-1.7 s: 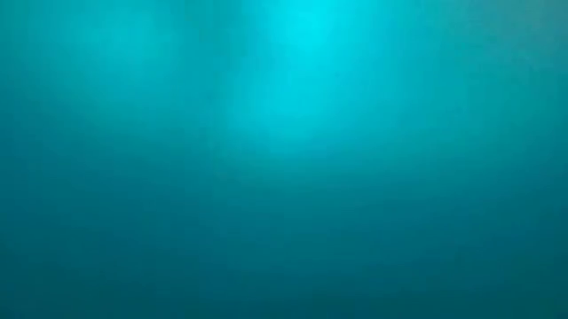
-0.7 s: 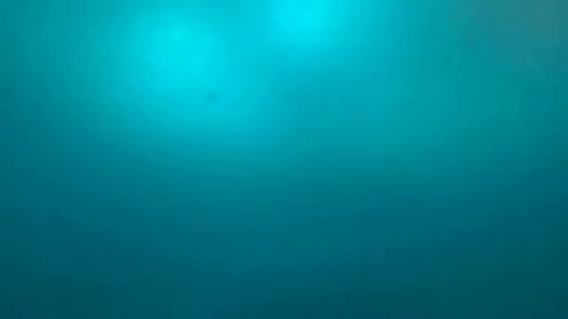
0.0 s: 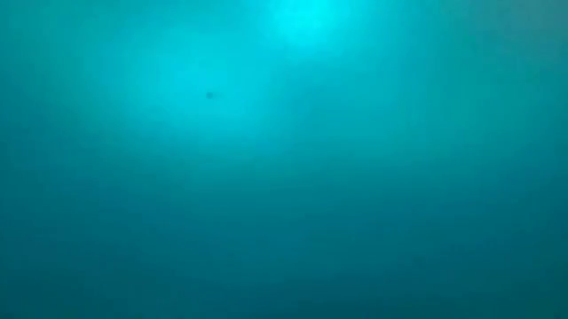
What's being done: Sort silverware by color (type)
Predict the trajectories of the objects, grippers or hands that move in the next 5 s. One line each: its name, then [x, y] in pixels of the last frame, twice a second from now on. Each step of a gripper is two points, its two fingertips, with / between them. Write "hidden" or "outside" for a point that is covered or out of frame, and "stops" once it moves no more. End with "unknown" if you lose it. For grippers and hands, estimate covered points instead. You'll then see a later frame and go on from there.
robot's left gripper: [296, 156]/[296, 156] [294, 156]/[295, 156] [294, 158]/[296, 159] [279, 158]/[283, 159] [217, 145]/[219, 146] [133, 145]/[137, 144] [50, 173]/[36, 165] [8, 200]/outside outside [33, 191]/[27, 190] outside
robot's right gripper: [429, 105]/[417, 108] [393, 79]/[378, 78] [384, 68]/[370, 70] stops

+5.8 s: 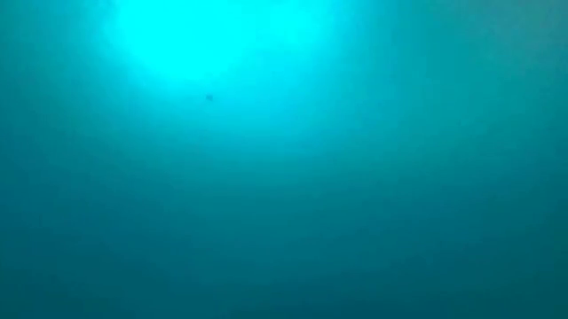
robot's left gripper: outside [64, 167]/[64, 167] [204, 110]/[204, 110] [272, 123]/[272, 123] [284, 133]/[289, 128] [233, 111]/[236, 90] [55, 84]/[36, 37] [20, 27]/outside [23, 39]/outside [41, 43]/outside [41, 43]/outside
robot's right gripper: [383, 67]/[369, 69] [383, 67]/[369, 69] [383, 67]/[369, 69] [383, 67]/[369, 69] [383, 67]/[369, 69] [383, 67]/[369, 69] [383, 67]/[369, 69] [375, 58]/[358, 56] outside outside/[363, 13] [498, 146]/[495, 142]

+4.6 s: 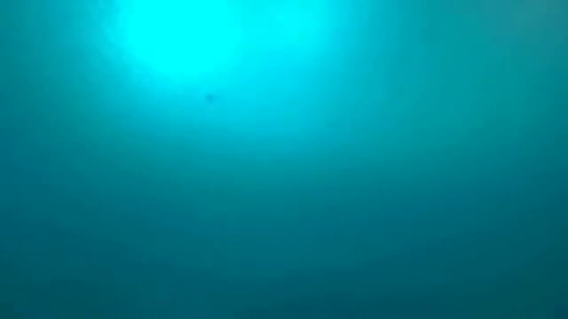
robot's left gripper: [41, 43]/outside [41, 43]/outside [38, 50]/outside [36, 54]/outside [37, 53]/outside [44, 53]/[8, 4] [48, 53]/[13, 5] [58, 56]/[28, 10] [57, 55]/[27, 10] [57, 55]/[27, 10] [58, 62]/[30, 20]
robot's right gripper: [390, 62]/[380, 75] [512, 151]/[510, 146] outside outside outside outside [517, 206]/[516, 205] [409, 119]/[409, 120] [388, 59]/[386, 65] [313, 81]/[313, 83] [315, 125]/[316, 125]

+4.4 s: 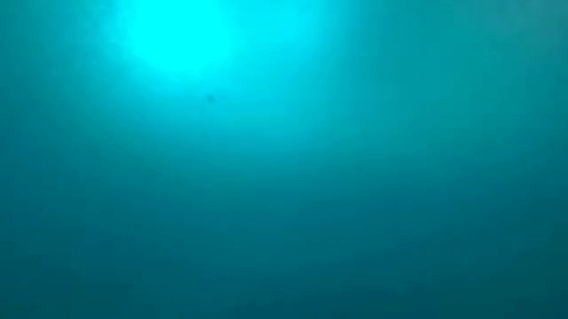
robot's left gripper: [57, 55]/[27, 10] [57, 56]/[27, 12] [91, 78]/[74, 47] [94, 79]/[81, 48] [93, 79]/[80, 48] [94, 78]/[77, 48] [88, 78]/[68, 46] [89, 70]/[69, 35] [84, 68]/[63, 31] [85, 67]/[64, 30] [77, 67]/[53, 28]
robot's right gripper: [325, 73]/[325, 76] [310, 121]/[311, 121] [297, 142]/[298, 143] [288, 170]/[290, 170] [300, 162]/[303, 163] [363, 124]/[363, 131] [516, 174]/[513, 180] outside outside outside [426, 94]/[426, 94]

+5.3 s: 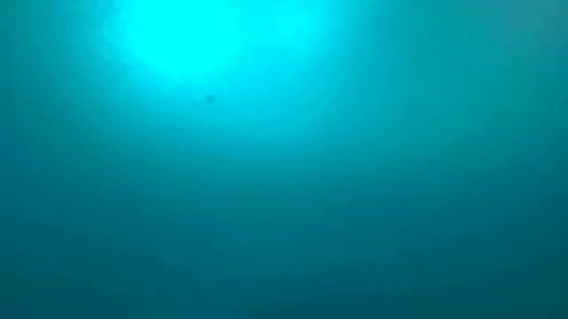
robot's left gripper: [27, 66]/outside outside outside outside outside [11, 184]/[10, 185] [170, 21]/[169, 16] [224, 41]/[220, 30] [229, 35]/[225, 25] [225, 36]/[220, 27] [211, 36]/[205, 28]
robot's right gripper: [355, 69]/[355, 69] [330, 150]/[330, 150] [316, 130]/[320, 131] [335, 83]/[335, 92] [365, 32]/[360, 47] [450, 17]/[439, 39] outside outside outside outside outside

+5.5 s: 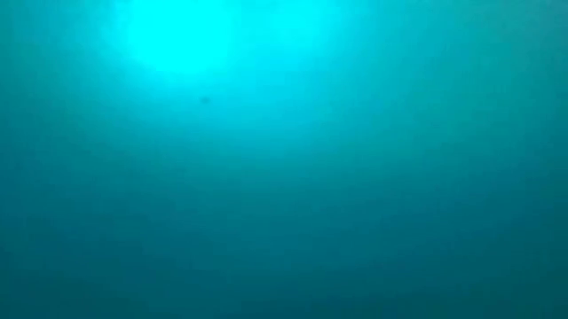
robot's left gripper: [98, 3]/outside outside outside outside outside outside outside outside outside outside outside
robot's right gripper: outside [518, 96]/[518, 96] [350, 105]/[350, 105] [337, 177]/[337, 177] [334, 182]/[335, 181] [335, 175]/[338, 174] [328, 160]/[330, 162] [322, 131]/[325, 135] [341, 119]/[341, 123] [417, 102]/[415, 106] outside

